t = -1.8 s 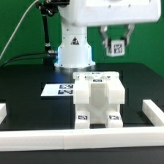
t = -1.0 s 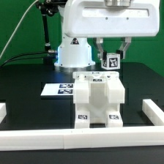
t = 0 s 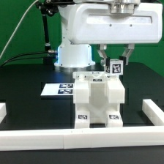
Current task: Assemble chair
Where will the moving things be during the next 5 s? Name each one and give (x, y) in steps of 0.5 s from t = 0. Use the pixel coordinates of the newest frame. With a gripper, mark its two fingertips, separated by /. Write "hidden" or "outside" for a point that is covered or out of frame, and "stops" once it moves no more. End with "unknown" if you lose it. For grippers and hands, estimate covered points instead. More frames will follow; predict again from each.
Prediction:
white cube nut with tags: (114, 67) (113, 69) (112, 70) (111, 70) (111, 70) (110, 70) (110, 70) (110, 70) (113, 71) (115, 71) (113, 71)
white chair assembly: (98, 99) (97, 99) (96, 99) (96, 99) (96, 99) (96, 99) (96, 99) (96, 99) (96, 99) (96, 99) (95, 100)
gripper: (108, 65)/(120, 64) (107, 63)/(119, 63) (107, 67)/(118, 67) (106, 67)/(118, 67) (99, 68)/(125, 67) (98, 68)/(125, 67) (96, 60)/(125, 57) (98, 67)/(127, 64) (104, 70)/(125, 68) (108, 70)/(121, 69) (108, 70)/(121, 69)

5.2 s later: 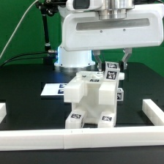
white chair assembly: (94, 100) (97, 99) (101, 99) (101, 99) (101, 99) (101, 99) (101, 99) (101, 99) (104, 99) (107, 100) (109, 100)
gripper: (106, 70)/(119, 69) (104, 70)/(117, 70) (101, 70)/(120, 70) (98, 68)/(128, 69) (98, 63)/(128, 60) (97, 65)/(123, 60) (97, 71)/(117, 66) (101, 71)/(114, 68) (102, 70)/(114, 68) (103, 70)/(117, 70) (96, 70)/(124, 70)

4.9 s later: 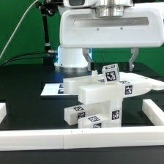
white cube nut with tags: (111, 74) (111, 74) (111, 74) (111, 74) (111, 74) (112, 74) (112, 74) (112, 75) (107, 75) (105, 75) (105, 76)
gripper: (99, 70)/(121, 70) (93, 68)/(125, 66) (97, 63)/(125, 60) (101, 67)/(124, 62) (99, 71)/(116, 65) (100, 72)/(112, 67) (102, 71)/(111, 69) (101, 70)/(113, 69) (102, 70)/(115, 70) (95, 70)/(116, 70) (85, 71)/(117, 69)

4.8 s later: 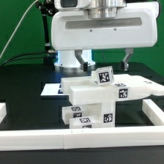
gripper: (88, 71)/(119, 70) (91, 75)/(123, 73) (100, 74)/(119, 73) (103, 73)/(117, 73) (101, 73)/(112, 74) (93, 73)/(120, 74) (87, 76)/(119, 74) (87, 76)/(117, 74) (95, 75)/(109, 75) (97, 75)/(109, 76) (96, 74)/(113, 77)

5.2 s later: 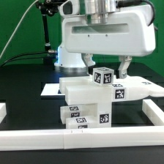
gripper: (93, 74)/(119, 77) (90, 76)/(122, 75) (86, 78)/(114, 75) (92, 77)/(108, 76) (94, 77)/(108, 77) (98, 76)/(110, 77) (93, 75)/(115, 77) (86, 77)/(118, 76) (86, 78)/(117, 75) (95, 77)/(110, 76) (98, 76)/(111, 77)

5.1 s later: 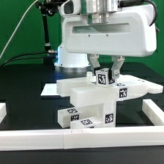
white cube nut with tags: (106, 78) (107, 78) (107, 78) (107, 78) (109, 78) (108, 79) (109, 79) (109, 79) (109, 79) (108, 80) (107, 80)
gripper: (99, 76)/(111, 77) (99, 76)/(114, 78) (94, 80)/(126, 79) (93, 82)/(122, 79) (101, 81)/(114, 80) (100, 81)/(112, 82) (101, 81)/(115, 83) (95, 80)/(127, 80) (90, 81)/(120, 78) (100, 82)/(117, 80) (100, 81)/(115, 81)

